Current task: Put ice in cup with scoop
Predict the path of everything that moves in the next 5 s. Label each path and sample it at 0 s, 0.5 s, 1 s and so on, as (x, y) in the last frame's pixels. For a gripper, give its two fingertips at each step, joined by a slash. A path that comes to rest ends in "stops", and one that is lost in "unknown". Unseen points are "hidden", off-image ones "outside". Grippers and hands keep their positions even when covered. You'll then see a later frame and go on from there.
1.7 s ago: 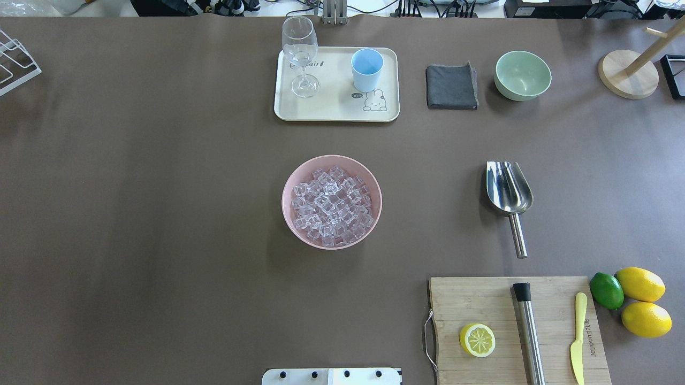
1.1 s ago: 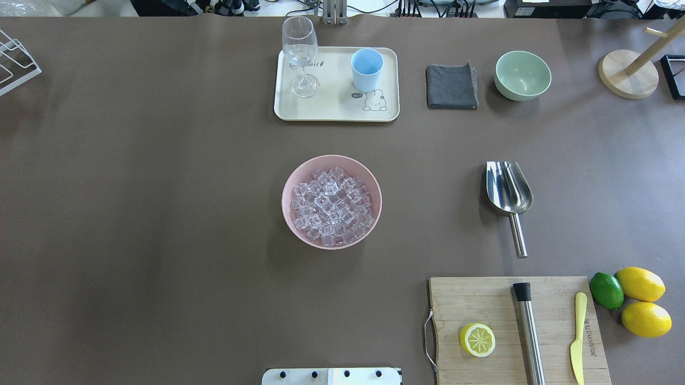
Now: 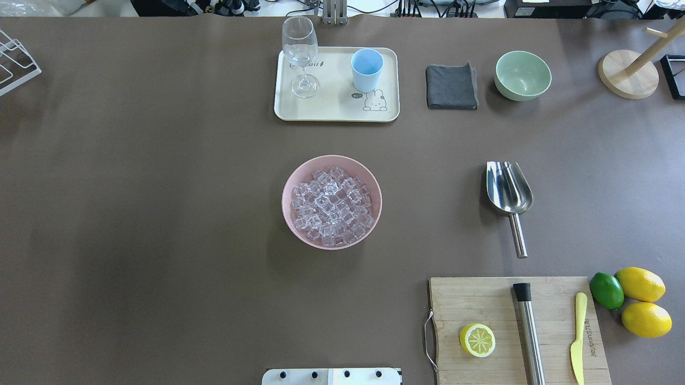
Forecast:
metal scoop: (511, 199) (511, 199) (511, 199) (511, 199) (511, 199) (511, 199) (514, 191) (527, 167) (539, 145) (542, 138) (505, 138)
robot's left gripper: outside outside/(7, 160) outside/(30, 160) (63, 147)/(87, 167) (146, 166)/(160, 197) (204, 188)/(213, 222) (237, 190)/(242, 227) (264, 200)/(266, 238) (278, 195)/(279, 233) (286, 187)/(288, 225) (289, 188)/(293, 225)
robot's right gripper: outside (623, 166)/(664, 165) (549, 193)/(589, 198) (509, 216)/(549, 222) (497, 244)/(538, 247) (498, 249)/(528, 250) (511, 242)/(520, 243) (525, 217)/(534, 217) (542, 197)/(552, 196) (553, 190)/(562, 188) (535, 178)/(542, 173)

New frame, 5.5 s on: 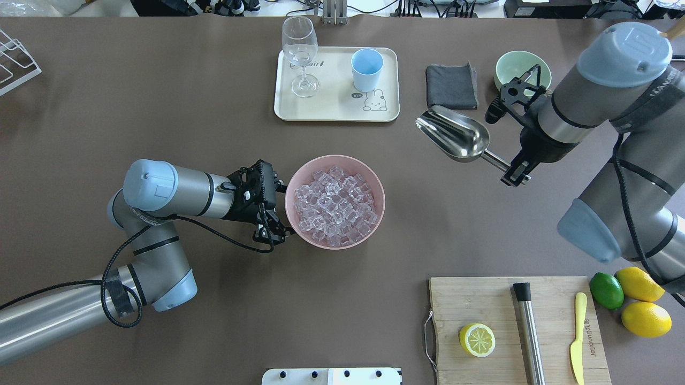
metal scoop: (463, 140) (437, 153) (435, 156) (428, 155) (423, 164) (419, 167) (412, 173) (399, 182) (386, 186) (374, 190) (366, 192)
robot's left gripper: (291, 194)/(296, 231) (293, 197)/(297, 234) (295, 200)/(299, 237) (296, 204)/(300, 242) stops
robot's right gripper: (505, 182)/(511, 175) (487, 188)/(491, 180) (501, 180)/(503, 170) (501, 160)/(501, 150) (488, 165)/(486, 155) (474, 171)/(472, 161) (472, 175)/(471, 165) (460, 186)/(459, 176) (447, 190)/(447, 180) (433, 192)/(433, 182) (423, 195)/(424, 186)

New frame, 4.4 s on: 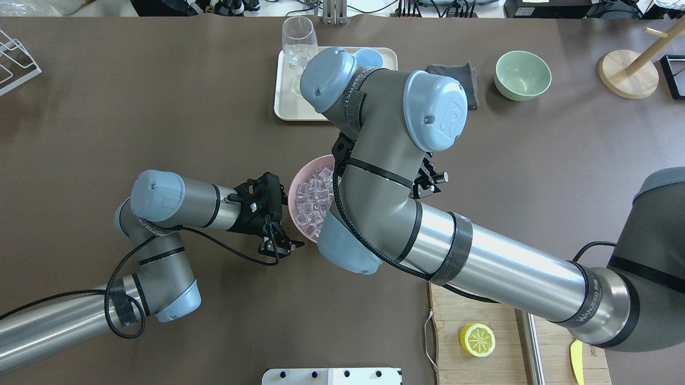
metal scoop: (376, 189) (367, 191) (361, 192) (358, 192) (355, 192) (357, 192) (356, 188) (354, 176) (355, 147) (358, 118) (377, 89)
small portion of clear ice cubes: (329, 191) (326, 191) (325, 191) (326, 191) (327, 191) (330, 189) (327, 185) (329, 174) (339, 146) (352, 120) (375, 100)
robot's left gripper: (298, 207)/(301, 245) (298, 207)/(301, 245) (298, 207)/(301, 245) (298, 207)/(301, 245) (298, 207)/(301, 245) (298, 207)/(301, 245) (297, 207)/(301, 245) (298, 207)/(301, 245) (297, 207)/(300, 245) (269, 189)/(272, 226) (208, 149)/(216, 183)
robot's right gripper: (435, 191)/(435, 182) (425, 194)/(425, 185) (418, 199)/(419, 190) (417, 200)/(418, 190) (414, 200)/(415, 191) (420, 203)/(421, 194) (418, 204)/(419, 194) (410, 207)/(413, 197) (402, 200)/(406, 191) (408, 164)/(413, 155) (423, 143)/(429, 135)

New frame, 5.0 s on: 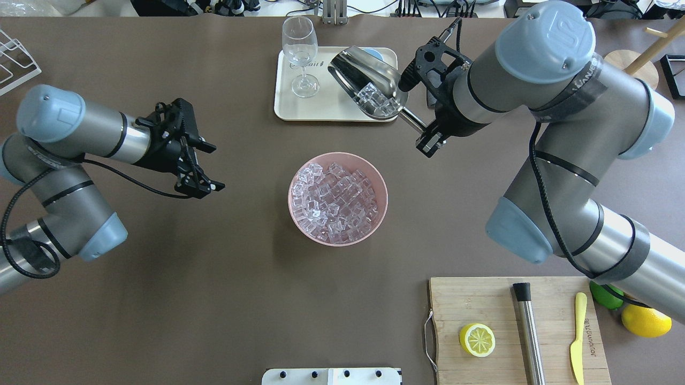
metal scoop: (376, 90) (391, 84) (407, 78) (412, 75) (410, 71) (410, 69) (409, 68) (417, 64) (432, 59) (447, 53) (487, 76)
small portion of clear ice cubes: (374, 101) (386, 91) (398, 82) (402, 77) hidden hidden (386, 66) hidden hidden hidden hidden
robot's left gripper: (214, 152)/(221, 187) (135, 126)/(152, 156) outside/(23, 142) outside outside outside outside stops
robot's right gripper: (421, 144)/(427, 136) (440, 132)/(447, 125) (442, 121)/(449, 116) (442, 114)/(449, 109) (439, 99)/(446, 95) (437, 95)/(445, 90) (439, 95)/(446, 91) (442, 98)/(450, 93) (444, 97)/(451, 92) (477, 83)/(486, 78) (529, 119)/(538, 115)

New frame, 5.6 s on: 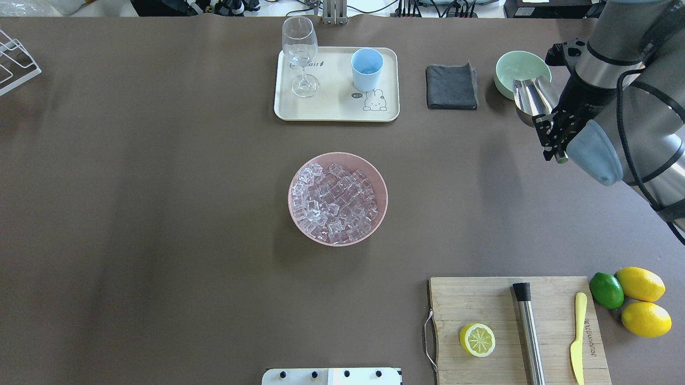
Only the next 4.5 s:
metal scoop: (537, 111) (530, 144) (524, 173) (522, 183) (519, 191) stops
robot's right gripper: (544, 161)/(554, 161) (518, 201)/(528, 201) (523, 222)/(533, 223) (521, 232)/(531, 233) (518, 240)/(528, 241) (513, 241)/(534, 242) (512, 221)/(550, 224) (583, 161)/(626, 160) outside outside

